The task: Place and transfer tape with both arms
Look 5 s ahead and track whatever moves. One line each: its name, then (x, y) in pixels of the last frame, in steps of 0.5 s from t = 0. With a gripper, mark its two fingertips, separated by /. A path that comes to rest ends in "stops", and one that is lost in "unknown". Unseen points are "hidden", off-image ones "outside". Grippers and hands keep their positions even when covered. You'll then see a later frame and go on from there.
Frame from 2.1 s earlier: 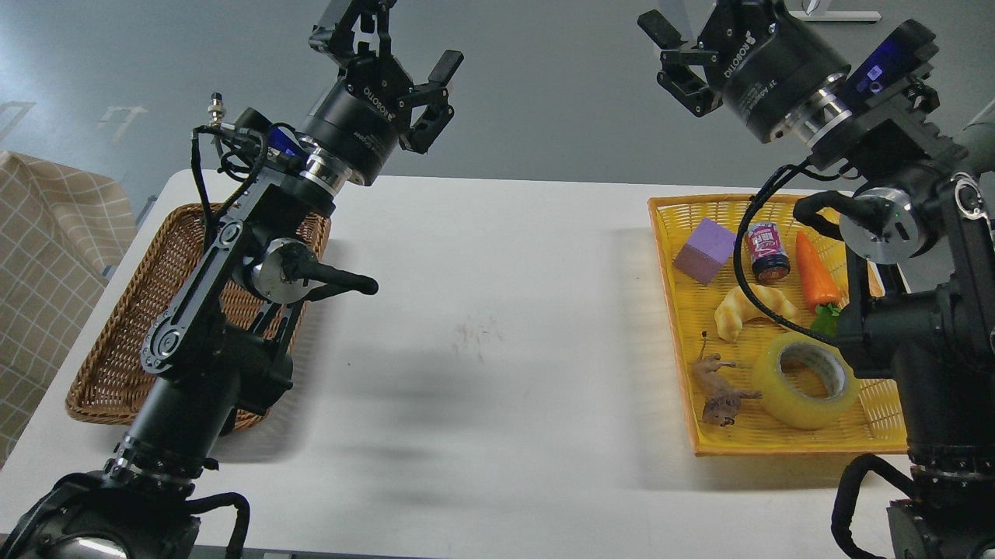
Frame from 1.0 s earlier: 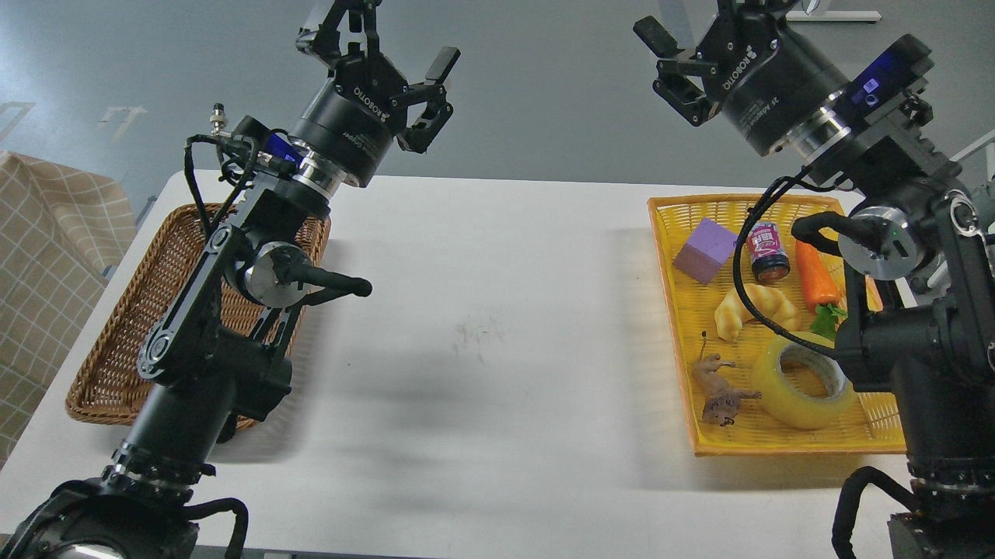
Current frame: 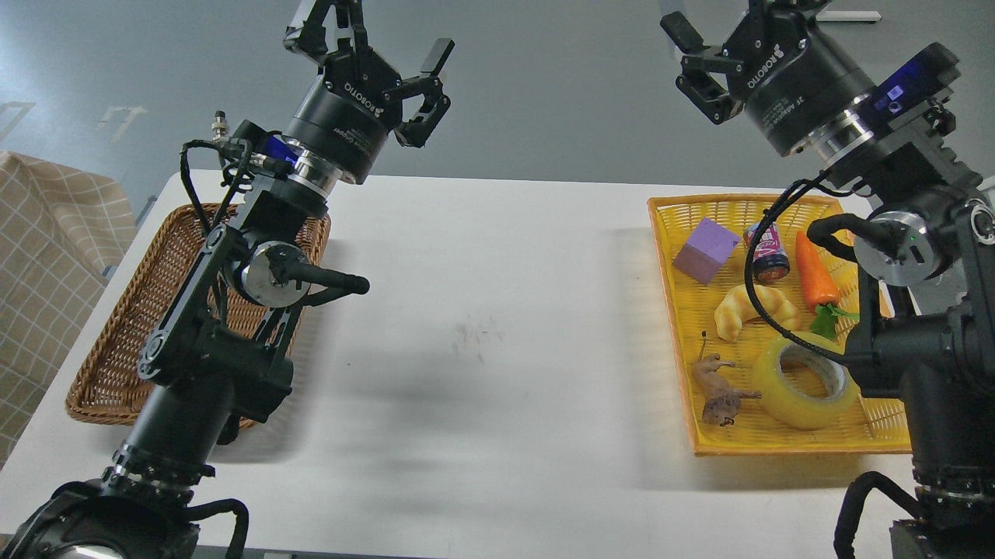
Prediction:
robot's left gripper: outside/(441, 36) outside/(443, 37) outside/(445, 38) outside/(444, 38) outside/(443, 37) outside/(444, 37) outside/(443, 44) outside/(441, 47) outside/(437, 60) stops
robot's right gripper: outside/(671, 9) outside/(667, 12) outside/(666, 15) outside/(668, 13) outside/(667, 14) outside/(671, 20) (714, 50)/(751, 91) (811, 28)/(856, 64) (843, 33)/(890, 74) (862, 9)/(917, 32) (869, 110)/(936, 105)

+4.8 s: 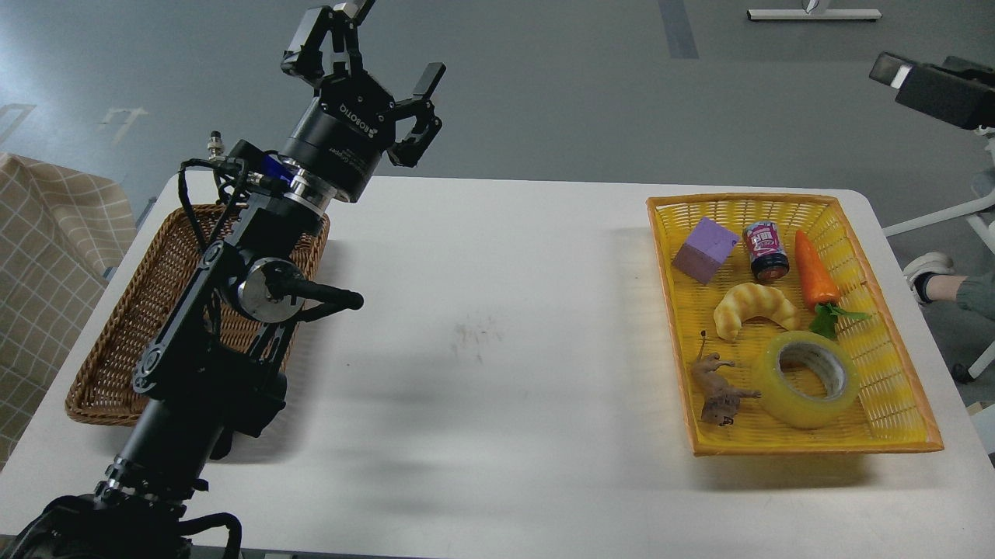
yellow tape roll: (805, 380) (805, 380) (805, 380) (805, 380) (805, 380) (805, 380) (798, 373) (780, 366) (767, 337) (763, 283) (691, 258)
yellow plastic basket: (788, 323) (788, 323) (788, 323) (788, 323) (788, 323) (788, 323) (788, 323) (783, 326) (766, 333) stops
purple cube: (706, 250) (706, 250) (706, 250) (706, 250) (706, 250) (706, 250) (706, 250) (708, 249) (722, 248) stops
small jar with pink label: (766, 252) (766, 252) (766, 252) (766, 252) (766, 252) (766, 252) (765, 252) (768, 255) (786, 266) stops
orange toy carrot: (819, 283) (819, 283) (819, 283) (819, 283) (819, 283) (819, 283) (818, 282) (819, 286) (828, 307) stops
brown toy lion: (720, 388) (720, 388) (720, 388) (720, 388) (720, 388) (720, 388) (721, 388) (708, 392) (680, 385) (675, 379) (675, 379)
robot's left gripper: outside/(434, 61) outside/(430, 61) outside/(427, 66) (366, 1)/(427, 69) (364, 1)/(426, 69) (365, 4)/(426, 72) (359, 5)/(420, 72) stops
robot's right gripper: (878, 61)/(937, 66) (831, 175)/(898, 160) (821, 284)/(883, 263) (824, 347)/(877, 323) (819, 350)/(858, 332) (819, 354)/(849, 341) (820, 351)/(835, 345) (819, 348)/(830, 343) (795, 311)/(800, 309) (802, 259)/(805, 257) (725, 221)/(726, 221)

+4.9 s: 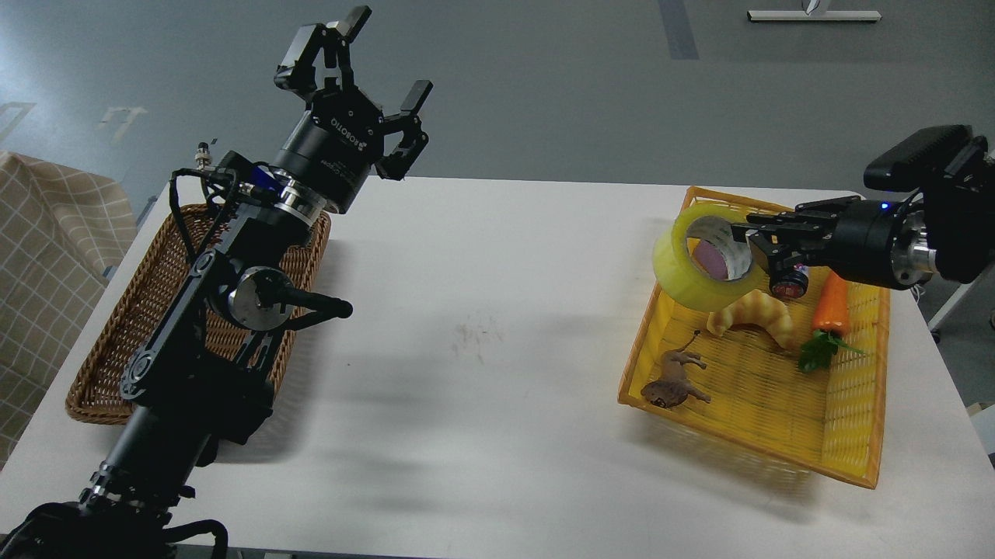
yellow tape roll: (709, 258) (607, 259) (528, 284) (501, 316) (501, 321) (503, 324) stops
robot's left gripper: (362, 11)/(421, 78) (360, 13)/(418, 80) (346, 10)/(405, 77) (340, 7)/(400, 74) (336, 6)/(396, 74) (320, 15)/(381, 81) (317, 14)/(378, 80) (297, 7)/(360, 73) outside/(328, 65) outside/(340, 66) (287, 1)/(356, 67)
robot's right gripper: (739, 230)/(740, 230) (642, 208)/(642, 208) (542, 255)/(543, 255) (516, 291)/(517, 290) (521, 295)/(526, 292) (528, 300)/(534, 296) (521, 310)/(545, 295) (505, 235)/(555, 213) (621, 32)/(654, 61) outside outside

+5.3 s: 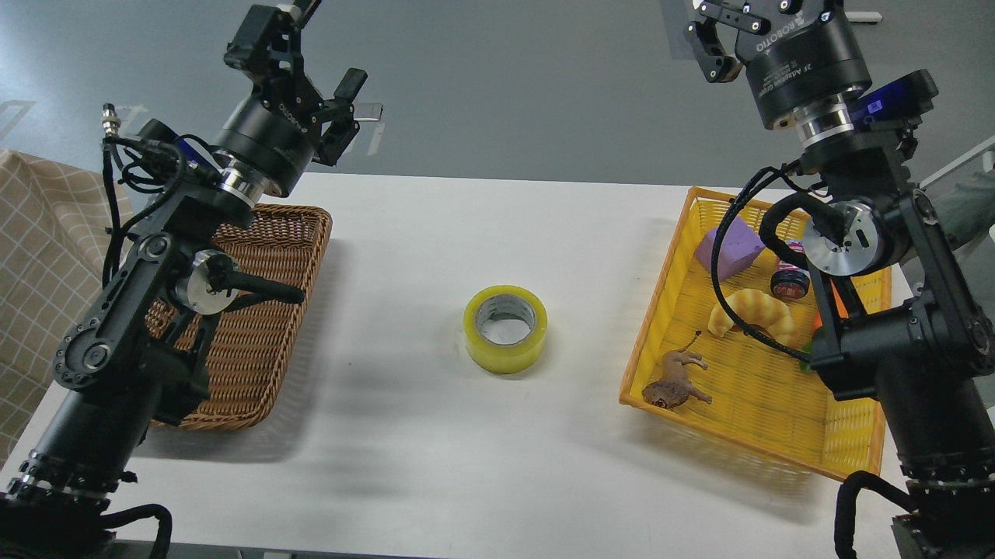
yellow tape roll: (505, 329) (505, 329) (505, 329) (505, 329) (505, 329) (505, 329) (505, 329) (503, 327) (497, 322) (492, 318) (484, 310)
robot's left gripper: (335, 6)/(364, 74) (512, 142)/(469, 143) (517, 249)/(476, 217) (494, 300)/(461, 262) (511, 294)/(481, 261) (516, 310)/(488, 275) (502, 307)/(474, 274) (500, 303)/(481, 279) (494, 311)/(475, 288) (477, 301)/(467, 290) (473, 291)/(465, 283)

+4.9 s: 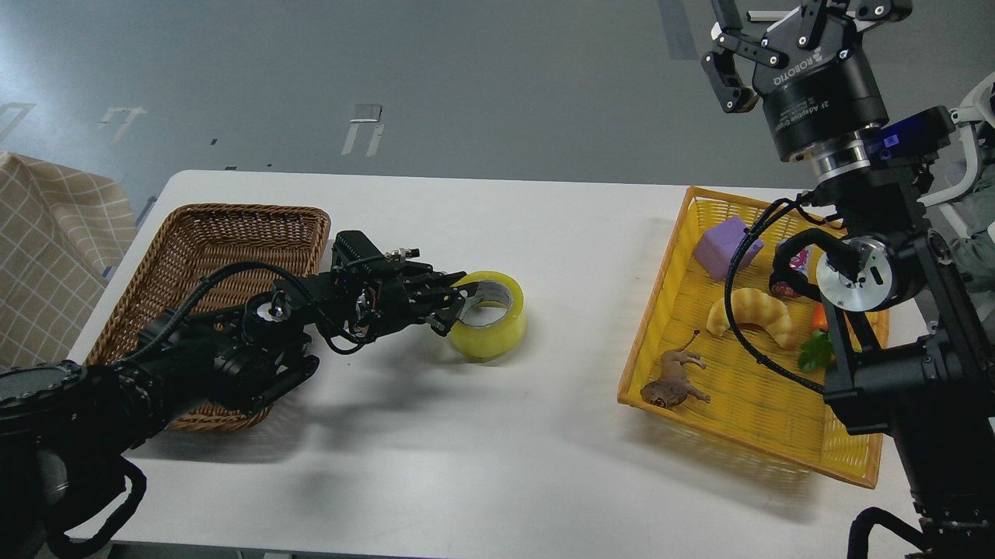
yellow tape roll: (485, 315) (477, 266) (419, 221) (345, 211) (268, 244) (191, 284) (194, 286) (212, 293) stops
robot's left gripper: (472, 292)/(464, 284) (467, 242)/(461, 237) (405, 195)/(401, 191) (320, 181)/(316, 178) (242, 212)/(237, 208) (164, 260)/(155, 257) (165, 263)/(153, 260) (194, 263)/(164, 252) (230, 237)/(176, 217) (317, 89)/(272, 93) outside
robot's right gripper: outside outside outside outside outside/(715, 2) outside/(711, 13) outside/(709, 25) outside/(711, 35) outside/(712, 32) outside/(707, 25) outside/(713, 18)

